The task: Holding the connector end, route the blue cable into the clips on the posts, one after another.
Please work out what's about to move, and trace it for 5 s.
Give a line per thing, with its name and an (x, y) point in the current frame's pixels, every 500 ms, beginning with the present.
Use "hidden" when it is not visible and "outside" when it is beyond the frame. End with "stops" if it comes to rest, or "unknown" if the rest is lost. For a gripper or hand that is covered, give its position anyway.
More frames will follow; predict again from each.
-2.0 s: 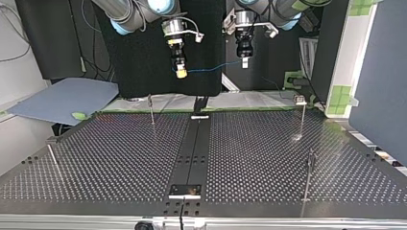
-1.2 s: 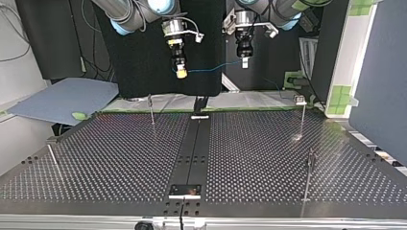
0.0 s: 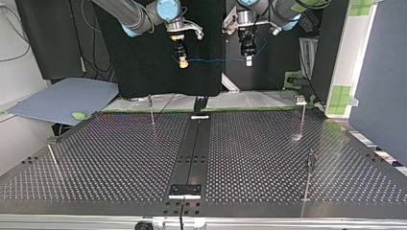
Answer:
blue cable: (233, 60) (236, 67) (242, 77) (249, 87) (254, 92) (258, 96) (263, 101) (271, 106) (279, 111) (287, 120) (292, 124)
robot's left gripper: (249, 64) (253, 68) (260, 71) (268, 86) (281, 95) (286, 106) (286, 111) (298, 114) (308, 123) (325, 136) (340, 146)
robot's right gripper: (183, 62) (185, 74) (192, 91) (193, 99) (194, 99) (199, 99) (205, 109) (215, 117) (226, 123) (229, 136) (232, 137)

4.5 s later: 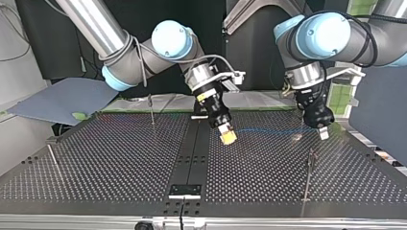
blue cable: (287, 120) (292, 124) (294, 127) (294, 129) (295, 132) (294, 137) (292, 140) (290, 142) stops
robot's left gripper: (325, 136) (340, 146) (334, 158) (337, 159) (337, 167) (343, 171) (347, 183) (344, 184) (339, 187) (333, 184) (337, 178)
robot's right gripper: (229, 136) (232, 137) (235, 140) (234, 140) (235, 141) (230, 144) (224, 150) (222, 154) (216, 158) stops

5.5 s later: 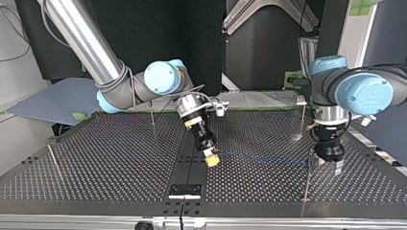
blue cable: (286, 140) (286, 132) stops
robot's left gripper: (331, 168) (334, 155) (324, 145) (315, 135) (310, 140) (314, 144) (318, 145) (317, 145) (301, 145) (293, 154) (281, 160)

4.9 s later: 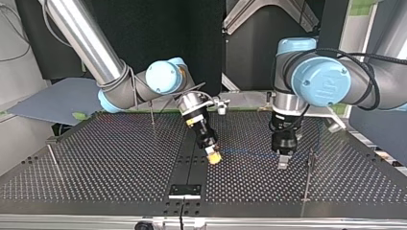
robot's left gripper: (282, 160) (281, 166) (286, 170) (288, 172) (288, 173) (289, 171) (289, 167) (288, 167) (270, 159) (251, 143) (239, 136)
robot's right gripper: (215, 155) (217, 154) (216, 155) (216, 155) (215, 155) (215, 155) (215, 155) (215, 155) (207, 150) (199, 136) (192, 125)

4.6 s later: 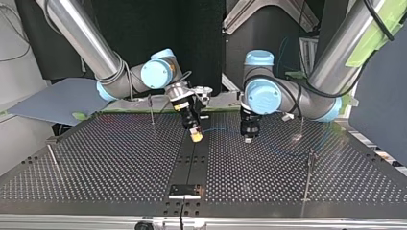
blue cable: (279, 127) (277, 126) (275, 126) (273, 125) (270, 124) (266, 122) (263, 121) (260, 120) (257, 119) (254, 117) (251, 116)
robot's left gripper: (248, 140) (239, 135) (231, 124) (226, 118) (217, 115) (207, 106) (200, 95) (197, 93) (193, 89) (188, 82) (179, 85)
robot's right gripper: (198, 133) (190, 124) (185, 115) (181, 109) (177, 100) (171, 94) (169, 91) (164, 86) (159, 82) (153, 82) (147, 80)

